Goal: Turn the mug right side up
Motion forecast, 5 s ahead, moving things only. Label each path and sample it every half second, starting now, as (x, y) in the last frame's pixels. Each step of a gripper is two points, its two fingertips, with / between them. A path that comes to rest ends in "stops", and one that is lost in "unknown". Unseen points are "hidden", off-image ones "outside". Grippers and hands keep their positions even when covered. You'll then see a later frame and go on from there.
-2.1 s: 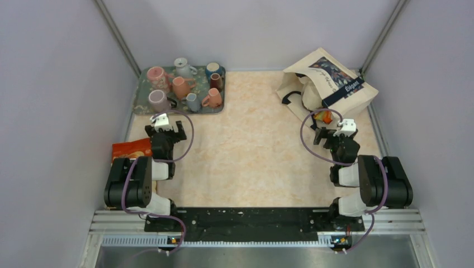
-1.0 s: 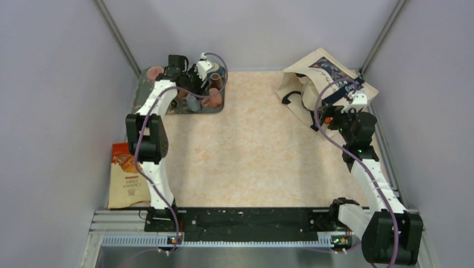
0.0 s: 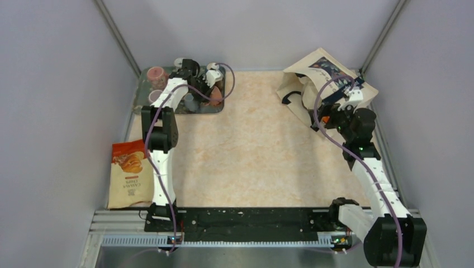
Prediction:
small salmon mug: (214, 97) (218, 92) (228, 85) (234, 88) (258, 107) (277, 128) (279, 132) stops
robot's left gripper: (209, 100)/(210, 101) (212, 96)/(213, 96) (223, 92)/(225, 91) (232, 98)/(233, 98) (202, 102)/(216, 103) (179, 104)/(195, 109) (176, 104)/(186, 110) (174, 98)/(183, 105) (189, 105)/(196, 112) (191, 97)/(198, 107) (180, 95)/(186, 104)
robot's right gripper: (309, 110)/(330, 108) (254, 107)/(268, 104) (239, 90)/(242, 95) (236, 88)/(236, 89) (257, 99)/(257, 99) (274, 132)/(275, 132) (269, 135)/(279, 132) (264, 130)/(278, 125) stops

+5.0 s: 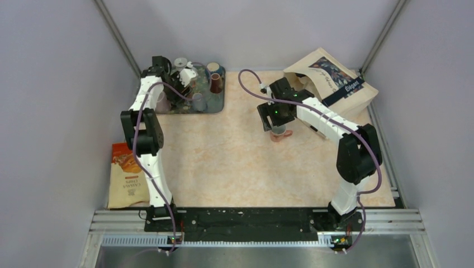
small grey-blue mug: (199, 102) (202, 101) (205, 101) (208, 100) (217, 96) (228, 91) (233, 90) (245, 96) (250, 122) (252, 132) (252, 132)
robot's left gripper: (179, 93)/(185, 102) (189, 107)/(194, 115) (191, 106)/(196, 111) (199, 107)/(199, 107) (207, 104)/(208, 104) (219, 101)/(220, 101) (230, 105)/(230, 105) (215, 109)/(226, 109) (160, 103)/(178, 104) (156, 100)/(172, 103) (164, 90)/(173, 104)
robot's right gripper: (265, 130)/(279, 124) (266, 132)/(280, 126) (266, 135)/(280, 128) (266, 131)/(280, 125) (246, 111)/(263, 110) (235, 94)/(245, 100) (236, 89)/(240, 92) (242, 95)/(243, 95) (239, 121)/(239, 121) (245, 135)/(246, 134) (240, 137)/(251, 129)

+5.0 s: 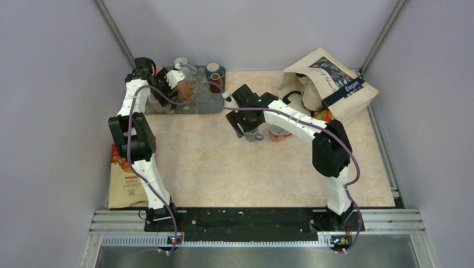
lilac mug with black handle: (161, 102) (161, 102) (161, 102) (164, 105) (192, 112) (215, 112) (227, 110) (237, 112) (246, 151) (253, 156) (257, 158)
robot's left gripper: (165, 89)/(173, 102) (169, 95)/(172, 106) (163, 100)/(163, 102) (168, 93)/(170, 95) (194, 99)/(195, 99) (223, 97)/(224, 97) (231, 93)/(232, 93) (210, 87)/(221, 88) (168, 77)/(187, 80) (164, 88)/(182, 90) (170, 83)/(188, 85)
robot's right gripper: (239, 136)/(252, 127) (248, 125)/(262, 117) (249, 126)/(263, 119) (248, 122)/(263, 114) (230, 122)/(246, 115) (219, 118)/(232, 113) (223, 112)/(225, 112) (231, 113)/(232, 112) (242, 158)/(243, 157) (254, 169)/(254, 168) (253, 175)/(258, 165)

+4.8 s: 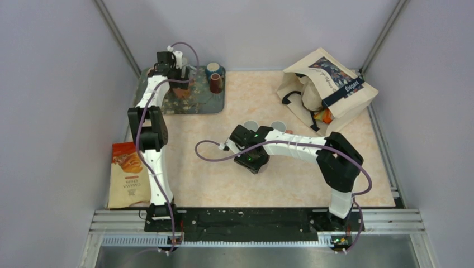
large orange mug: (182, 89) (181, 93) (181, 103) (185, 102) (184, 102) (183, 102) (187, 101) (207, 84) (224, 91) (238, 95) (267, 112)
robot's left gripper: (168, 84)/(186, 87) (175, 82)/(188, 85) (175, 96)/(187, 102) (176, 84)/(188, 97) (190, 86)/(198, 99) (189, 96)/(190, 97) (191, 89)/(193, 90) (207, 70)/(209, 70) (230, 74)/(231, 75) (226, 75)/(238, 80) (193, 80)/(213, 87)
robot's right gripper: (254, 172)/(256, 167) (252, 177)/(259, 162) (251, 175)/(259, 159) (251, 174)/(259, 158) (250, 174)/(259, 157) (250, 174)/(259, 157) (246, 162)/(259, 143) (233, 105)/(246, 100) (228, 92)/(232, 90) (234, 94)/(235, 93) (278, 110)/(279, 110)

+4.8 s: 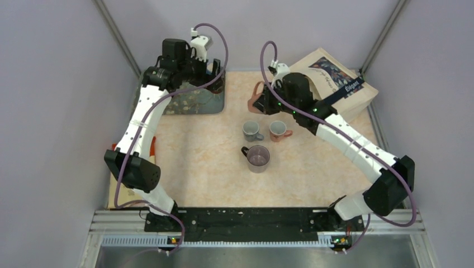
large orange mug: (260, 101) (280, 129) (300, 157) stops
pink patterned mug: hidden hidden hidden (164, 83) (165, 84) (163, 85) (161, 89) (160, 93) (157, 93) (154, 93) (160, 95)
robot's left gripper: (205, 76)/(223, 83) (175, 86)/(195, 92) (159, 91)/(178, 96) (153, 78)/(171, 85) (156, 71)/(172, 76) (157, 76)/(169, 82) (157, 85)/(167, 92) (169, 82)/(180, 95) (169, 85)/(173, 100) (166, 89)/(168, 100) (169, 93)/(169, 95)
robot's right gripper: (255, 103)/(257, 103) (296, 148)/(297, 148) (292, 160)/(294, 160) (282, 161)/(301, 159) (282, 159)/(304, 157) (282, 158)/(304, 155) (281, 157)/(303, 153) (281, 155)/(303, 151) (281, 151)/(303, 146) stops

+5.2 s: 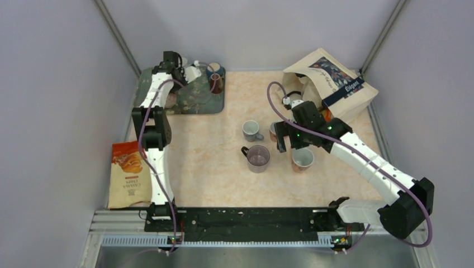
pink patterned mug: (164, 96) (184, 96) (206, 98) (217, 103) (232, 102) (279, 105) (316, 129) (334, 157) stops
green floral tray: (179, 90) (179, 90) (179, 90) (179, 90) (179, 90) (179, 90) (179, 90) (179, 90) (179, 90) (179, 90) (181, 107)
pale grey mug: (184, 69) hidden hidden hidden hidden (184, 69) (184, 69) (184, 69) (184, 69) (184, 69) (190, 85)
dark blue mug with cream base: (214, 71) (214, 71) (214, 71) (214, 71) (214, 71) (214, 71) (214, 71) (214, 71) (214, 71) (214, 71) (219, 93)
robot's left gripper: (173, 87)/(175, 90) (189, 80)/(191, 80) (212, 79)/(215, 80) (225, 84)/(226, 85) (212, 77)/(224, 81) (180, 81)/(199, 86) (174, 98)/(193, 103) (183, 94)/(201, 99) (210, 100)/(223, 106) (222, 109)/(224, 110) (214, 136)/(214, 136)
robot's right gripper: (279, 146)/(300, 140) (258, 128)/(277, 122) (226, 109)/(239, 105) (217, 105)/(223, 101) (226, 110)/(227, 109) (266, 105)/(267, 105) (332, 136)/(333, 136) (326, 151)/(327, 152) (322, 149)/(330, 150) (319, 142)/(333, 145) (319, 137)/(334, 140)

